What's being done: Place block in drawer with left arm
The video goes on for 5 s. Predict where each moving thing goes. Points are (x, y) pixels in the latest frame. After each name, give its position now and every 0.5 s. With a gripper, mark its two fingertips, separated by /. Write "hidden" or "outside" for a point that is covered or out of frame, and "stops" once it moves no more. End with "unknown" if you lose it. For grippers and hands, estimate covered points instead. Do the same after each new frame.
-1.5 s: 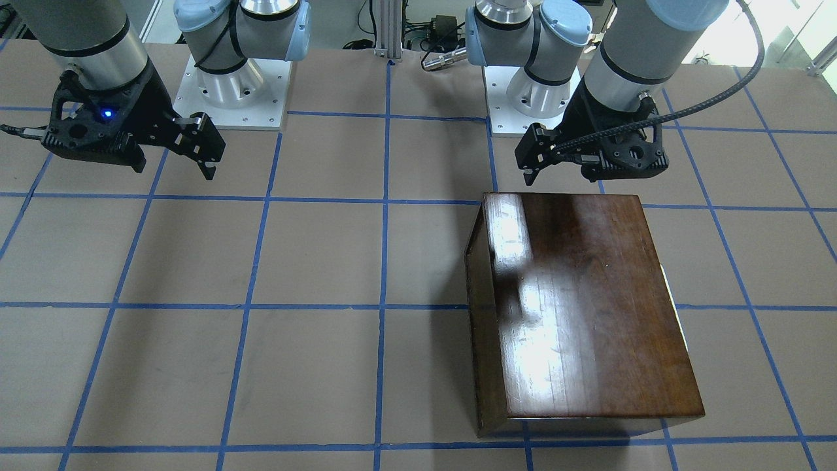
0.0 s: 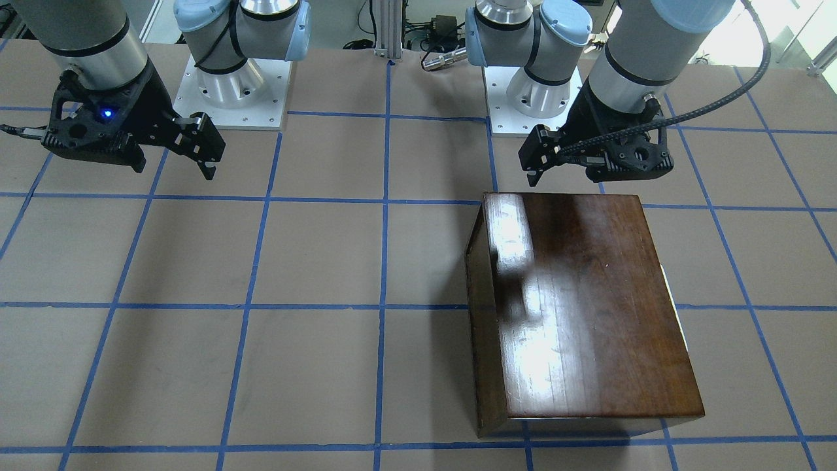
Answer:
robot's left gripper: (589, 180)/(532, 183) (612, 190)/(555, 194) (681, 203)/(627, 207) (737, 223)/(687, 227) (780, 254)/(731, 254) (767, 286)/(723, 282) (737, 303)/(700, 297) (716, 313)/(682, 305) (705, 320)/(671, 309) (699, 322)/(666, 310) (691, 325)/(657, 312)

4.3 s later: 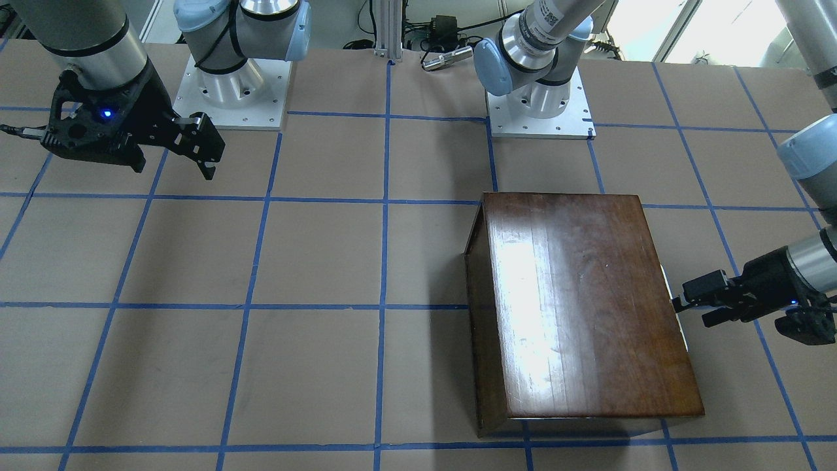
wooden drawer: (583, 314) (583, 314) (583, 314) (583, 314) (588, 314) (593, 314) (597, 314) (603, 314) (608, 314) (614, 314) (619, 314)
robot's left gripper: (701, 322)/(668, 310) (692, 324)/(659, 311) (691, 326)/(657, 313) (694, 325)/(659, 313) (701, 325)/(665, 312) (706, 325)/(669, 313) (714, 328)/(676, 313) (723, 329)/(683, 314) (732, 333)/(692, 317) (739, 334)/(698, 318) (748, 334)/(705, 318)

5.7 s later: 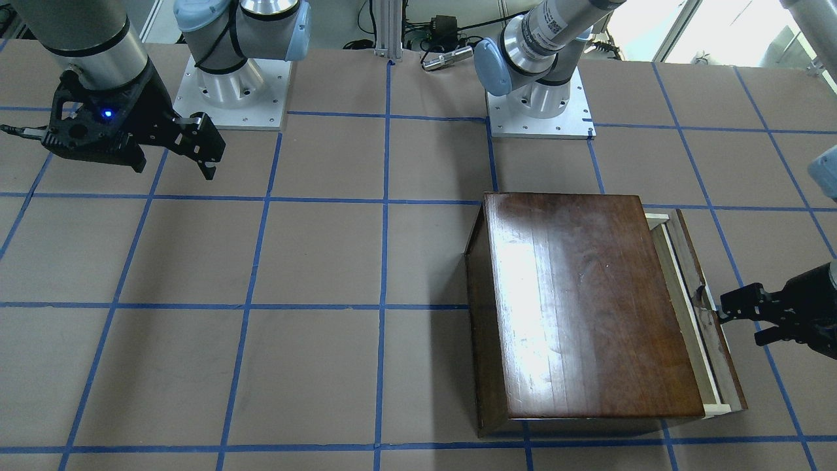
wooden drawer: (626, 314) (634, 314) (641, 314) stops
robot's left gripper: (754, 340)/(711, 322) (767, 338)/(723, 321) (775, 339)/(730, 321) (783, 343)/(737, 324) (785, 343)/(739, 324) (798, 342)/(751, 323) outside/(792, 319) outside outside outside outside

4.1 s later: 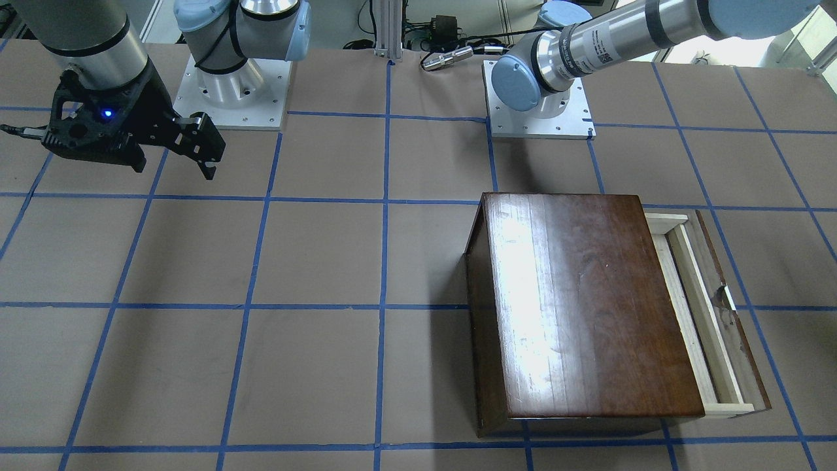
yellow block: hidden hidden hidden hidden hidden hidden hidden (804, 273) (784, 280) (746, 294) (710, 306)
robot's left gripper: outside outside outside outside outside outside outside outside (786, 286)/(754, 284) (738, 306)/(707, 303) (724, 310)/(694, 307)

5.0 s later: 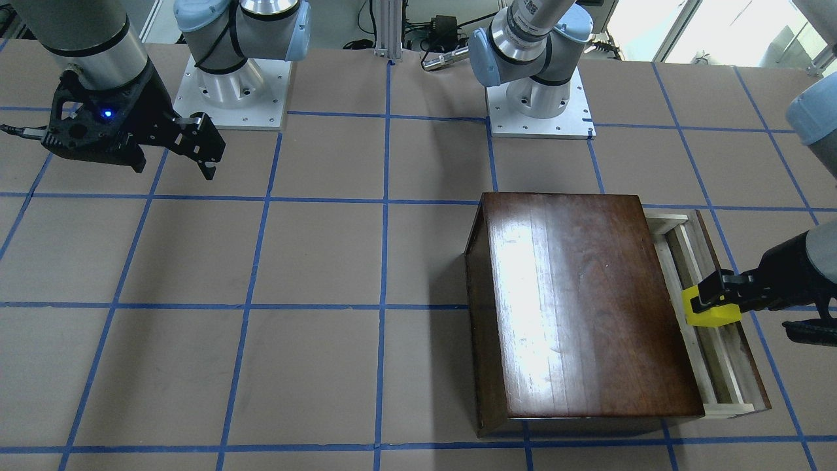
yellow block: (710, 306) (706, 309) (702, 311) (698, 313) stops
robot's left gripper: (724, 310)/(694, 307) (717, 315)/(688, 312) (714, 317)/(686, 314) (713, 316)/(679, 312) (732, 314)/(682, 309) (749, 305)/(696, 302) (750, 288)/(693, 289) (697, 275)/(634, 277) (629, 256)/(567, 260) (611, 225)/(550, 227) (606, 206)/(546, 207)

